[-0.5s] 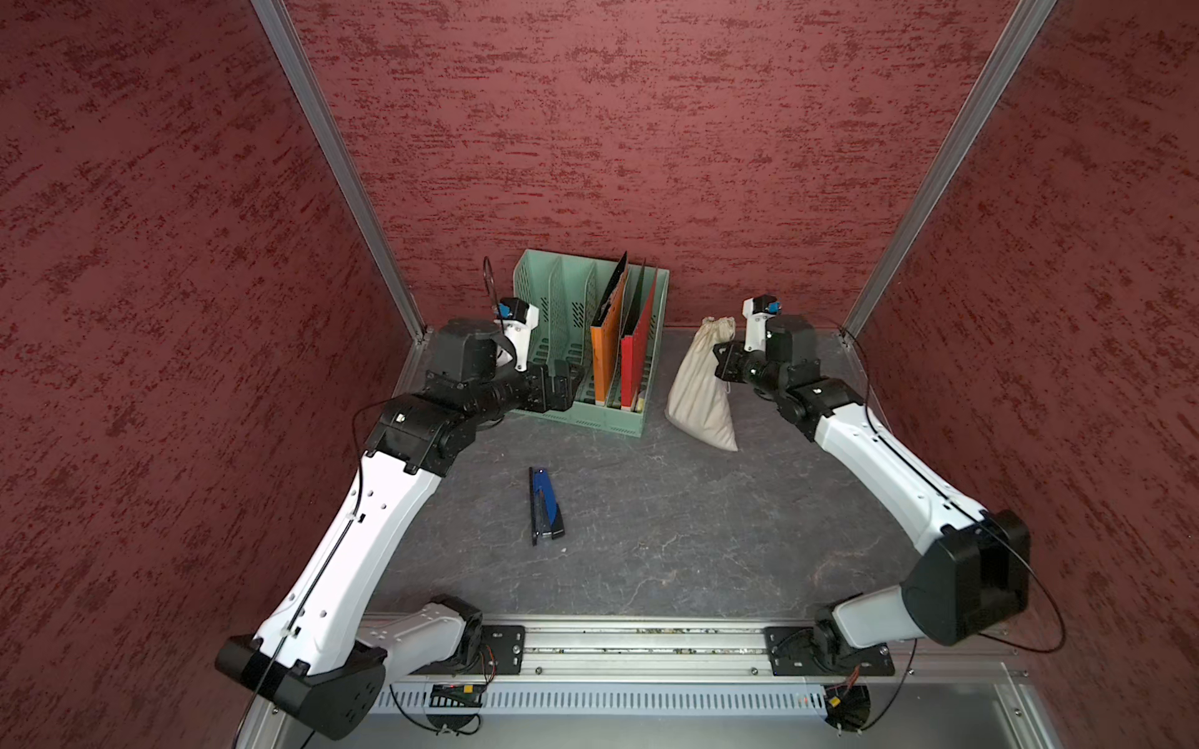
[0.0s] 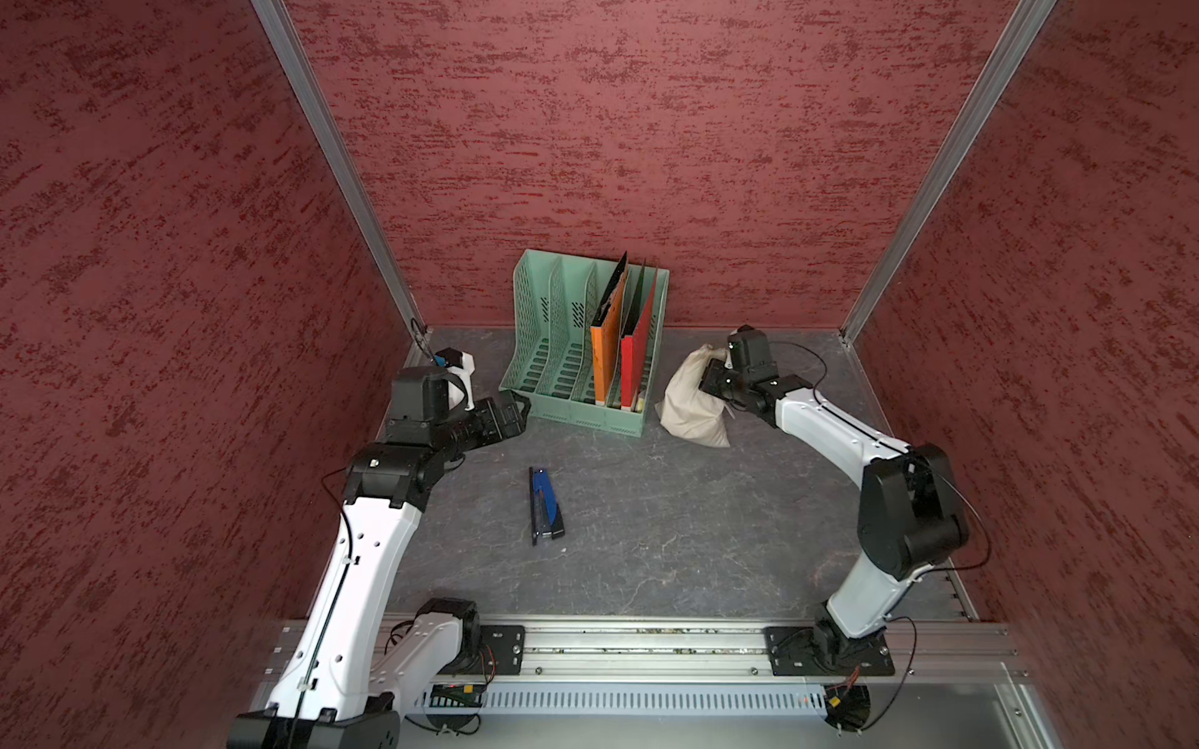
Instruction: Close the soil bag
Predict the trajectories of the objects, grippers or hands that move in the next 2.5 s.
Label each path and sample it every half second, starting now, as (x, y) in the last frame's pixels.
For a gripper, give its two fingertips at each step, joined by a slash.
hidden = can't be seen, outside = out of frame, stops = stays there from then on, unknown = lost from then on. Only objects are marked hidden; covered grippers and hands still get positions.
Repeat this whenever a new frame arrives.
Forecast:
robot's left gripper: (484, 416)/(529, 403) (473, 429)/(515, 412) (468, 433)/(508, 423) (477, 422)/(517, 422) (491, 424)/(531, 431) (476, 414)/(518, 416)
robot's right gripper: (707, 376)/(709, 377) (735, 363)/(775, 376) (754, 443)/(795, 445) (756, 415)/(797, 414) stops

